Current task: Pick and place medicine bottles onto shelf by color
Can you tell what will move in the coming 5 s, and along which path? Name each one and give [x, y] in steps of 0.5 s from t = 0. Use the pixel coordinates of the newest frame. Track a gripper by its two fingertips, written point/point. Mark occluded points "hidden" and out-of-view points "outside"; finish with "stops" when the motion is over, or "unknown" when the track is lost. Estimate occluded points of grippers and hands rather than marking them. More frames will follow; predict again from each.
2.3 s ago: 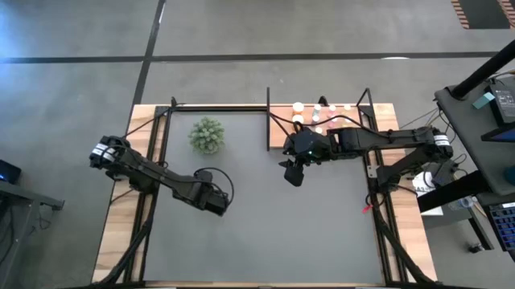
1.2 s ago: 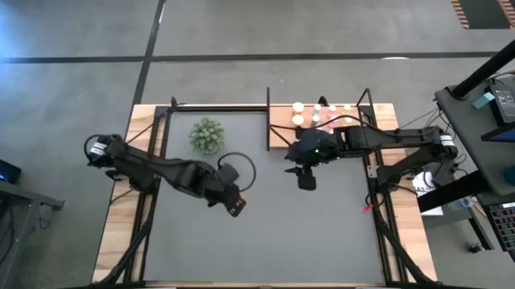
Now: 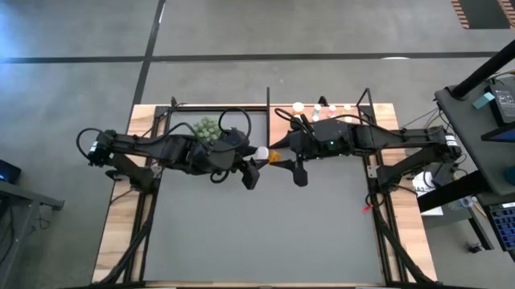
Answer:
amber pill bottle with white cap: [268, 155] [270, 156] [272, 153] [276, 154] [293, 147] [303, 139] [303, 137] [302, 139] [299, 138] [296, 136] [295, 135]
robot's left gripper: [261, 152]/[267, 160] [263, 152]/[269, 161] [264, 150]/[271, 159] [265, 147]/[273, 156] [261, 140]/[273, 151] [241, 124]/[253, 137] [214, 100]/[226, 116] [203, 89]/[216, 105] [200, 86]/[214, 101] [200, 86]/[214, 101] [205, 88]/[219, 103]
robot's right gripper: [270, 162]/[269, 148] [270, 163]/[270, 147] [270, 161]/[270, 149] [275, 162]/[275, 150] [294, 148]/[296, 137] [299, 149]/[304, 141] [300, 138]/[307, 134] [299, 139]/[307, 134] [291, 142]/[299, 138] [291, 136]/[299, 133] [288, 134]/[296, 131]

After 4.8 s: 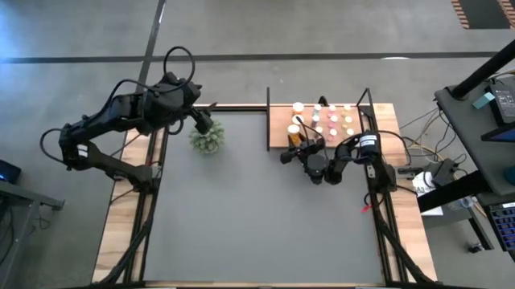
robot's left gripper: [202, 87]/[216, 102] [210, 90]/[223, 105] [213, 89]/[226, 104] [213, 89]/[226, 104] [213, 89]/[226, 104] [213, 89]/[226, 104] [212, 89]/[225, 104] [211, 88]/[225, 103] [208, 91]/[221, 107] stops
robot's right gripper: [289, 135]/[297, 132] [289, 135]/[297, 132] [290, 136]/[298, 133] [289, 137]/[297, 134] [288, 138]/[298, 134] [288, 136]/[300, 132] [292, 131]/[304, 126] [279, 140]/[287, 135] [284, 138]/[292, 135] [289, 136]/[298, 133] [289, 132]/[298, 129]

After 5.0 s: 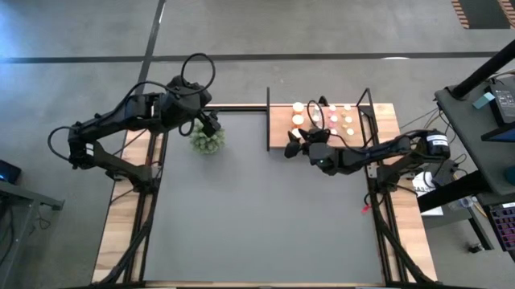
robot's left gripper: [207, 91]/[220, 106] [207, 91]/[220, 106] [207, 91]/[220, 106] [207, 91]/[220, 106] [206, 92]/[219, 107] [193, 93]/[205, 109] [166, 100]/[176, 116] [181, 117]/[185, 133] [196, 131]/[200, 146] [201, 138]/[203, 151] [201, 139]/[203, 151]
robot's right gripper: [289, 132]/[298, 129] [280, 131]/[290, 128] [277, 132]/[287, 129] [279, 134]/[289, 132] [284, 133]/[294, 131] [280, 136]/[288, 130] [291, 137]/[297, 128] [289, 142]/[294, 133] [292, 149]/[296, 142] [297, 152]/[300, 145] [301, 157]/[304, 150]

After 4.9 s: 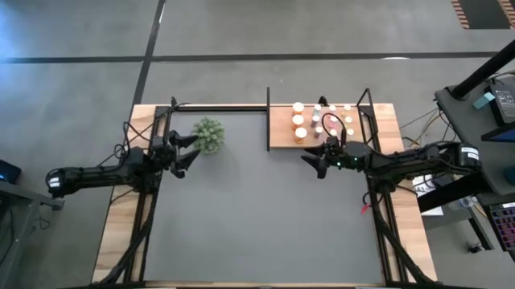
robot's right gripper: [300, 156]/[303, 149] [306, 161]/[307, 154] [306, 164]/[307, 158] [306, 162]/[306, 158] [314, 159]/[313, 148] [322, 161]/[322, 149] [327, 160]/[327, 148] stops

